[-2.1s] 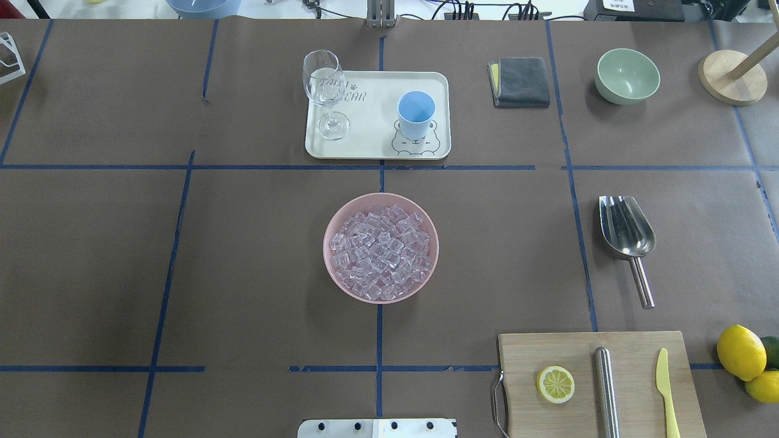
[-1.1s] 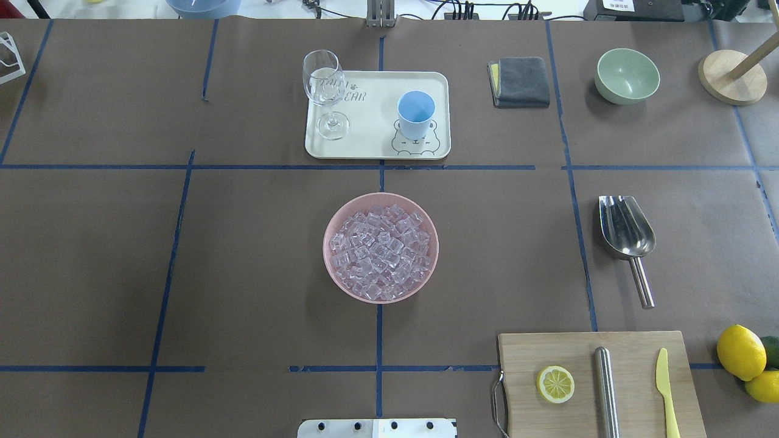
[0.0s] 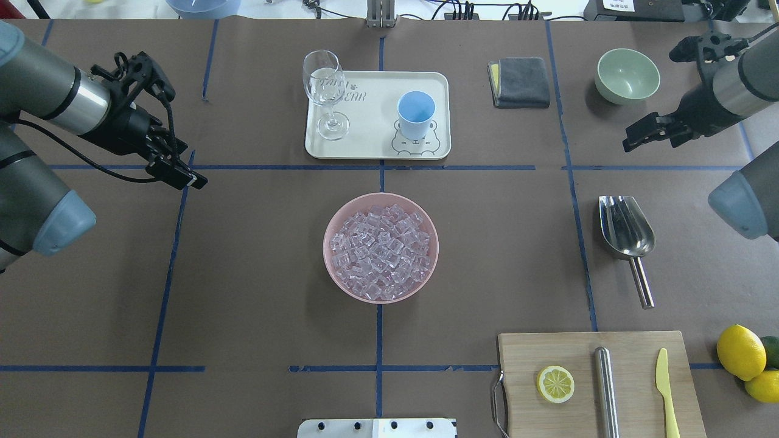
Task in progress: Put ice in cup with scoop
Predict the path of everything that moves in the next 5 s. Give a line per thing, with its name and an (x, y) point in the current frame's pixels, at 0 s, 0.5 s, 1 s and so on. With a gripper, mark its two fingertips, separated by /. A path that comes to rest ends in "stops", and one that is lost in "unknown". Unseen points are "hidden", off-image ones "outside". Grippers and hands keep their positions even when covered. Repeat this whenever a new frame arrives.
metal ice scoop: (628, 241) (628, 241) (628, 241) (628, 241) (629, 241) (630, 241) (629, 208) (622, 172) (611, 142) (586, 119) (558, 98)
robot's left gripper: (184, 152)/(202, 183) (209, 160)/(225, 193) (220, 165)/(235, 199) stops
robot's right gripper: (627, 150)/(670, 145) (624, 215)/(668, 221) (616, 267)/(662, 271) (614, 286)/(657, 289) (626, 292)/(641, 293) (628, 291)/(638, 291) (619, 252)/(630, 253) (615, 214)/(625, 214) (607, 197)/(617, 194) (611, 165)/(622, 158) (601, 151)/(611, 142)

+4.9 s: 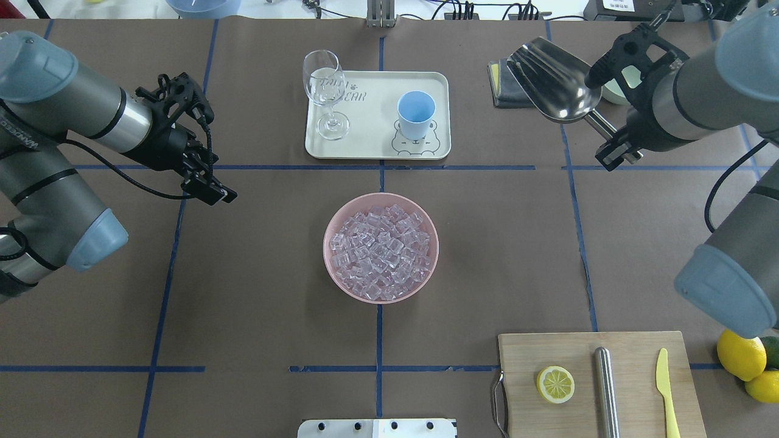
metal ice scoop: (565, 92) (537, 114) (514, 142) (501, 184) (494, 205) (489, 214) (485, 223) (479, 223) (469, 222) (462, 223) (456, 224)
robot's left gripper: (216, 164)/(233, 198) (218, 163)/(234, 197) (220, 165)/(236, 199) (245, 181)/(257, 217) (287, 198)/(294, 240) (310, 217)/(312, 262) (319, 221)/(321, 267) (323, 224)/(324, 269) stops
robot's right gripper: (604, 152)/(614, 143) (589, 163)/(598, 153) (583, 179)/(589, 166) (573, 213)/(575, 199) (556, 233)/(558, 220) (566, 235)/(568, 221) (560, 234)/(562, 220) (551, 230)/(551, 216) (542, 218)/(542, 205) (516, 209)/(515, 195) (518, 215)/(516, 201)

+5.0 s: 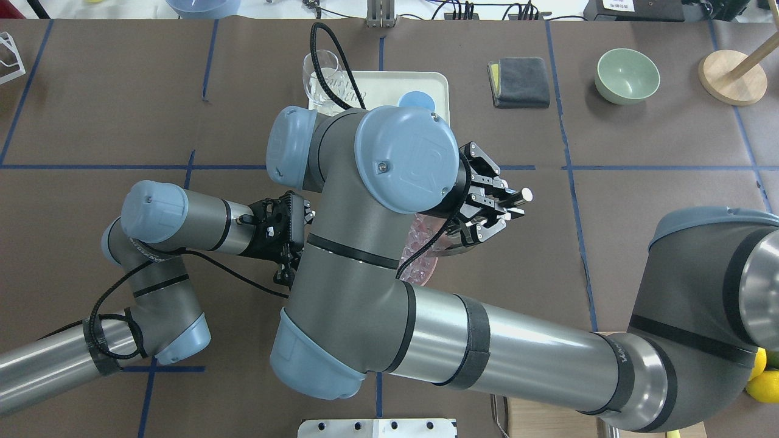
metal ice scoop: (455, 224) (447, 227) (437, 230) (428, 233) (418, 236) (413, 237) (408, 238) (404, 238) (403, 237) (402, 236) (408, 233)
robot's right gripper: (518, 215)/(516, 201) (511, 220)/(509, 206) (506, 223)/(504, 209) (496, 229)/(493, 215) (480, 234)/(478, 221) (472, 235)/(470, 223) (486, 234)/(484, 223) (471, 237)/(470, 226) (466, 243)/(465, 231) (454, 244)/(454, 232) (467, 243)/(467, 231)

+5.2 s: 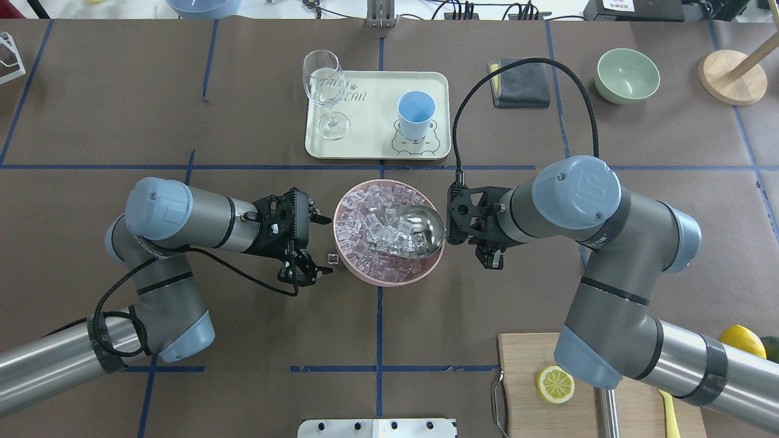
metal ice scoop: (411, 231) (415, 224) (418, 205) (426, 175) (467, 121) (503, 103) (501, 105) (486, 104) (475, 107) (466, 111) (459, 111)
robot's left gripper: (329, 225)/(330, 270) (328, 224)/(329, 269) (321, 220)/(323, 265) (284, 183)/(289, 227) (222, 137)/(235, 181) (108, 106)/(132, 143) outside/(22, 100) outside outside stops
robot's right gripper: (471, 242)/(472, 232) (474, 239)/(474, 228) (475, 226)/(475, 215) (479, 206)/(481, 195) (518, 162)/(522, 152) (551, 149)/(557, 140) (551, 154)/(558, 146) (527, 144)/(534, 136) (511, 150)/(518, 143) (502, 152)/(510, 144) (491, 144)/(500, 137)

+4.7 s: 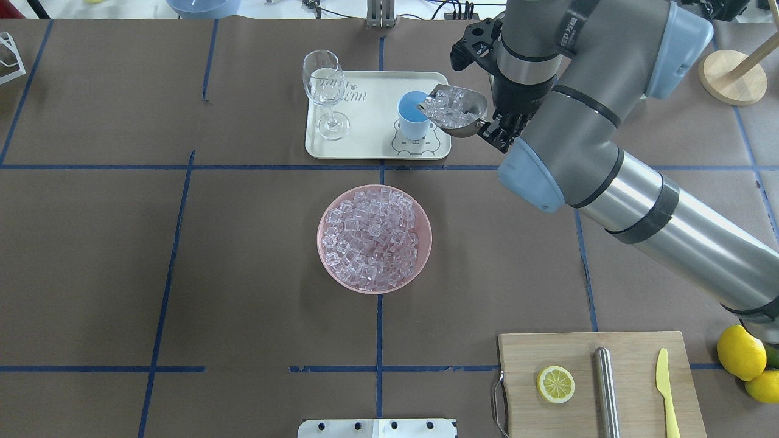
metal ice scoop: (461, 113) (457, 109) (454, 104) (450, 100) hidden hidden hidden hidden (616, 106) (662, 133) (708, 160)
robot's right gripper: (495, 147)/(503, 140) (492, 143)/(501, 136) (488, 138)/(497, 131) (492, 138)/(501, 130) (481, 128)/(491, 121) (483, 127)/(493, 120) (485, 126)/(495, 119) (554, 125)/(565, 118) (662, 152)/(675, 147) (714, 195)/(729, 191) (708, 225)/(722, 224)

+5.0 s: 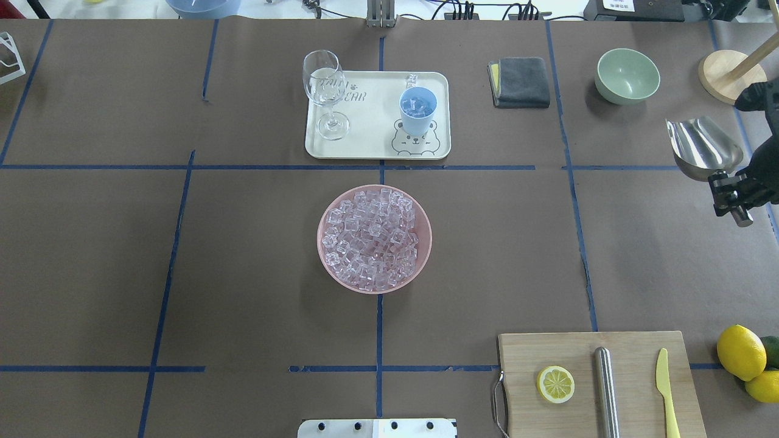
metal ice scoop: (710, 161) (683, 198) (656, 233) (652, 242) stops
robot's right gripper: (707, 226)/(720, 226) (674, 263)/(686, 263) (659, 281)/(671, 281) (654, 287)/(668, 286) (643, 281)/(693, 280) (691, 236)/(743, 233) outside outside outside outside outside

